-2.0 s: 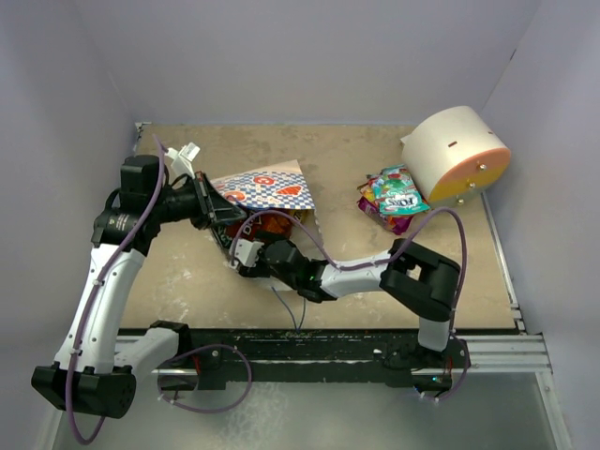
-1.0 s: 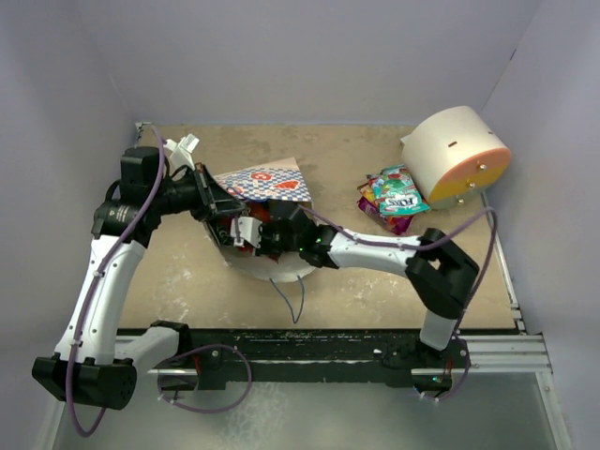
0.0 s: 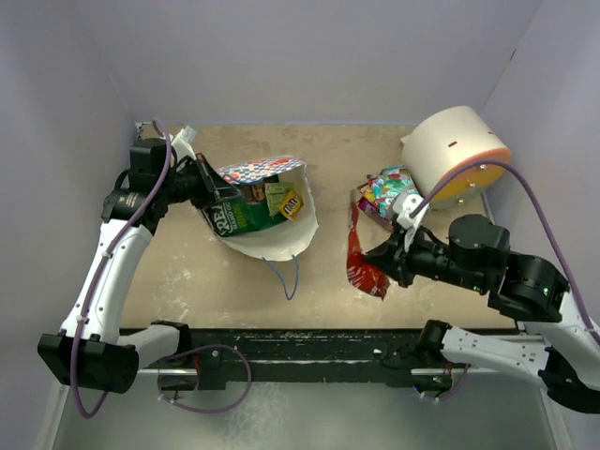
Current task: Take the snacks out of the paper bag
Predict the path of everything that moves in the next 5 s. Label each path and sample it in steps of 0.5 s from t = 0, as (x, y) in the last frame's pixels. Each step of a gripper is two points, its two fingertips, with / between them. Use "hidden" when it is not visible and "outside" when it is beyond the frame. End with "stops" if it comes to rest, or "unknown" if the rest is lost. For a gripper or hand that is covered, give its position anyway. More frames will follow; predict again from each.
checkered paper bag: (262, 209) (262, 209) (260, 211) (255, 215) (255, 219) (253, 222) (250, 226) (247, 228) (248, 228) (247, 226) (242, 222)
red Doritos bag: (362, 254) (364, 258) (355, 266) (342, 264) stops
green REAL chip bag: (246, 209) (246, 209) (246, 210) (245, 212) (246, 215) (243, 219) (240, 223) (238, 226) (239, 232) (239, 239) (249, 237)
yellow M&M's packet: (291, 204) (291, 204) (291, 206) (291, 210) (291, 211) (288, 213) (285, 215) (279, 216) (282, 215) hidden hidden
small light-green packet: (278, 197) (278, 197) (279, 197) (281, 201) (280, 204) (278, 205) (275, 206) (271, 207) (269, 205) hidden hidden
robot's left gripper: (241, 192)/(241, 192) (242, 194)/(242, 194) (242, 197)/(242, 197) (246, 196)/(246, 196) (246, 200)/(246, 200) (244, 206)/(244, 206) (239, 211)/(239, 211) (239, 212)/(239, 212) (237, 212)/(237, 212) (240, 200)/(240, 200) (232, 193)/(232, 193)
robot's right gripper: (360, 254)/(360, 254) (361, 248)/(361, 248) (342, 258)/(342, 258) (303, 238)/(334, 225) (270, 277)/(280, 251) (218, 244)/(231, 227) (214, 221)/(234, 204) (206, 214)/(221, 201) (217, 217)/(217, 216) (232, 253)/(232, 252) (235, 237)/(236, 236)

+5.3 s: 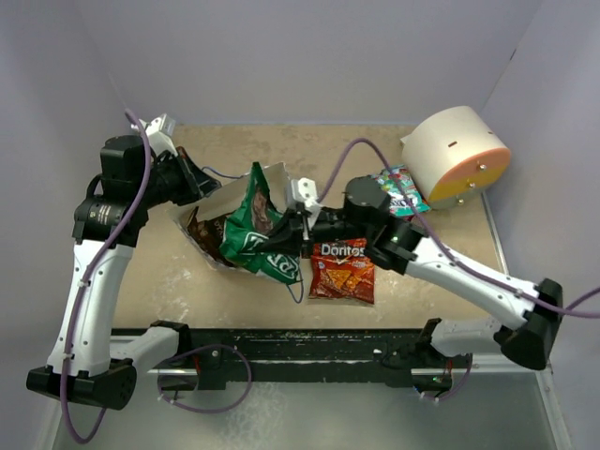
checkered paper bag: (238, 219) (239, 220) (240, 221) (245, 226) (241, 239) (240, 238) (239, 231) (243, 236) (243, 241) (243, 244) (239, 249)
green REAL chip bag: (258, 233) (298, 241) (339, 248) (339, 254) stops
brown Kettle chip bag: (223, 235) (225, 235) (228, 235) (229, 237) (228, 246) (230, 247) (232, 244) (221, 240) (213, 242) (210, 240) (206, 244)
yellow M&M's packet: hidden hidden (277, 230) (279, 231) (269, 237) (266, 241) (268, 243) hidden (278, 226) (274, 230) (266, 239)
small light-green packet: hidden hidden (261, 224) (261, 224) (248, 232) hidden hidden (256, 216) (258, 218) (257, 221) (251, 231)
robot's left gripper: (220, 183)/(220, 183) (217, 183)/(217, 183) (215, 181)/(215, 181) (215, 175)/(215, 175) (209, 143)/(209, 143) (229, 180)/(229, 180) (213, 128)/(213, 128) (234, 171)/(234, 171) (229, 200)/(229, 200) (230, 197)/(230, 197) (231, 195)/(231, 195)
robot's right gripper: (256, 247)/(256, 245) (340, 215)/(340, 214) (333, 267)/(333, 266) (332, 262)/(332, 240) (308, 237)/(315, 206) (249, 263)/(251, 250) (217, 254)/(220, 244) (214, 259)/(219, 246) (208, 269)/(218, 250) (187, 246)/(206, 230) (184, 244)/(202, 233)

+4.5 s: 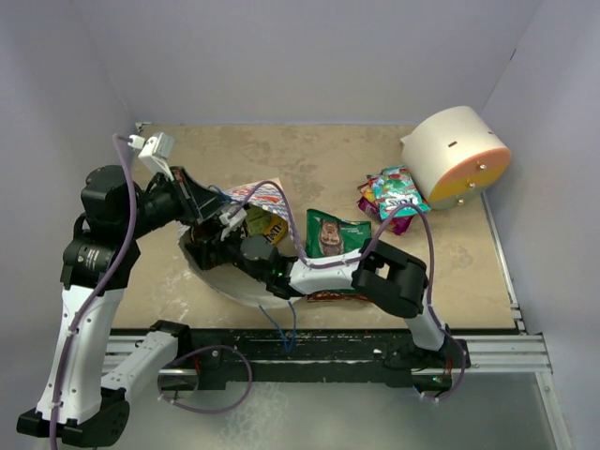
checkered paper bag: (243, 245) (239, 249) (234, 246) (228, 239) (227, 229) (228, 223) (228, 223) (228, 223) (228, 225) (230, 227) (236, 235)
brown Kettle chip bag: (210, 240) (205, 244) (212, 241) (227, 234) (261, 213) (305, 177) (322, 187) (337, 199) (340, 215) (343, 240) (345, 253)
yellow M&M's packet: (274, 231) (265, 240) (270, 234) hidden hidden (266, 233) stops
small light-green packet: (257, 221) (250, 232) (251, 225) hidden (247, 228) stops
robot's left gripper: (230, 197)/(230, 197) (231, 194)/(231, 194) (214, 193)/(214, 193) (198, 184)/(198, 184) (193, 179)/(193, 179) (193, 181)/(193, 181) (190, 180)/(190, 180) (188, 181)/(188, 181) (187, 182)/(187, 182) (188, 185)/(188, 185) (203, 195)/(203, 195)
robot's right gripper: (186, 245)/(206, 229) (185, 245)/(202, 234) (197, 246)/(197, 246) (212, 231)/(212, 231) (241, 209)/(241, 209) (343, 111)/(343, 111) (347, 144)/(347, 144) (338, 167)/(338, 167) (348, 186)/(348, 186) (359, 244)/(360, 245) (324, 259)/(345, 269)

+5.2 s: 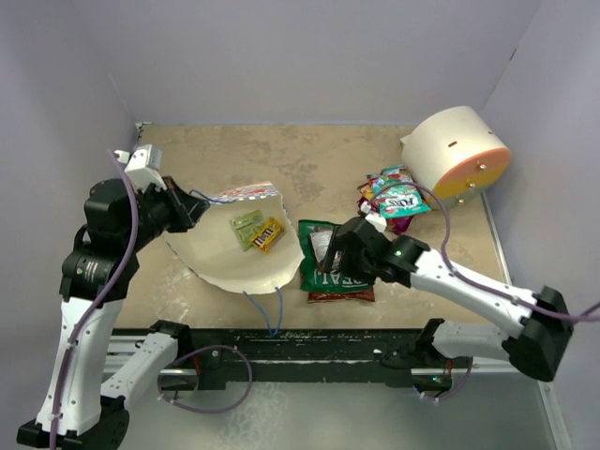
checkered paper bag: (238, 239) (236, 244) (233, 247) (235, 250) (236, 250) (242, 248) (239, 249) (234, 246) (204, 259) (213, 266) (219, 271)
brown Kettle chip bag: (345, 255) (346, 262) (348, 268) stops
yellow M&M's packet: (268, 234) (270, 231) (273, 227) (270, 233) (270, 233) (267, 230) hidden (248, 265) (283, 175) (300, 160) (310, 169)
small light-green packet: (248, 229) (250, 226) (251, 223) (248, 226) (249, 227) (252, 223) (266, 230) (269, 230) (235, 249) (229, 258) (228, 261)
robot's left gripper: (208, 201)/(208, 201) (225, 215)/(225, 215) (225, 210)/(225, 210) (223, 204)/(223, 204) (224, 204)/(224, 204) (223, 203)/(223, 203) (224, 199)/(224, 199) (217, 184)/(217, 184) (182, 174)/(182, 174) (183, 176)/(183, 176) (203, 187)/(203, 187)
robot's right gripper: (322, 265)/(350, 274) (300, 271)/(314, 244) (240, 266)/(252, 240) (244, 262)/(253, 239) (244, 249)/(253, 228) (259, 234)/(262, 228) (253, 248)/(253, 248) (241, 268)/(241, 268) (277, 183)/(277, 183) (308, 136)/(308, 136) (306, 159)/(306, 159)

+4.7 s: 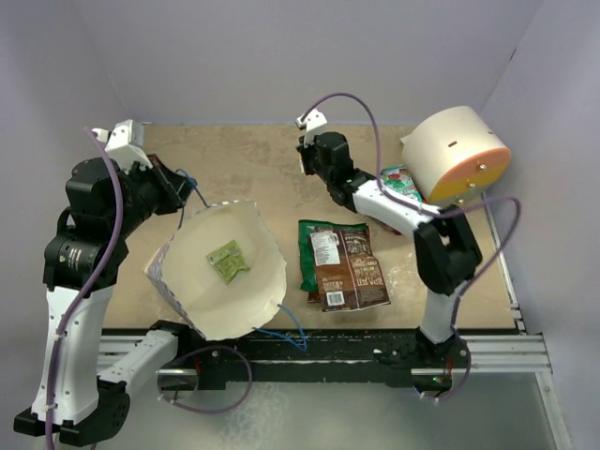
checkered paper bag: (218, 270) (219, 271) (220, 271) (220, 271) (219, 274) (221, 270) (224, 264) (227, 259) (228, 254) (232, 244) (230, 221)
yellow M&M's packet: (304, 161) (315, 174) (323, 185) stops
robot's left gripper: (195, 180)/(195, 180) (204, 188)/(204, 188) (217, 187)/(217, 187) (215, 191)/(215, 191) (218, 189)/(218, 189) (223, 186)/(223, 186) (223, 186)/(223, 186) (221, 186)/(221, 186) (218, 184)/(218, 184) (223, 150)/(223, 150) (190, 153)/(190, 153)
robot's right gripper: (303, 151)/(303, 151) (312, 162)/(315, 161) (315, 156)/(329, 148) (243, 260)/(254, 239) (219, 286)/(228, 260) (207, 275)/(224, 248) (224, 270)/(242, 247) (228, 261)/(232, 255) (233, 256)/(236, 250) (262, 225)/(265, 221) (317, 124)/(322, 122)

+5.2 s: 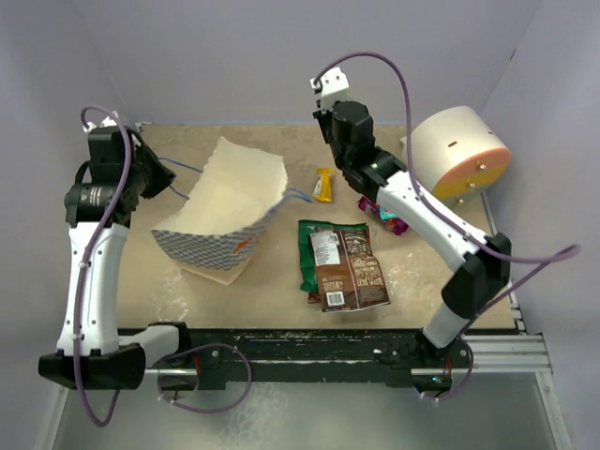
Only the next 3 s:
checkered paper bag: (221, 212) (206, 207) stops
robot's left gripper: (174, 174)/(174, 174) (146, 186)/(170, 169) (127, 165)/(162, 143) (124, 166)/(160, 147) (115, 141)/(158, 131) (68, 104)/(125, 102) (58, 106)/(116, 102)
robot's right gripper: (332, 112)/(335, 110) (324, 165)/(326, 164) (313, 205)/(315, 204) (309, 226)/(323, 214) (339, 140)/(381, 126) (472, 114)/(518, 116) (454, 112)/(502, 118)

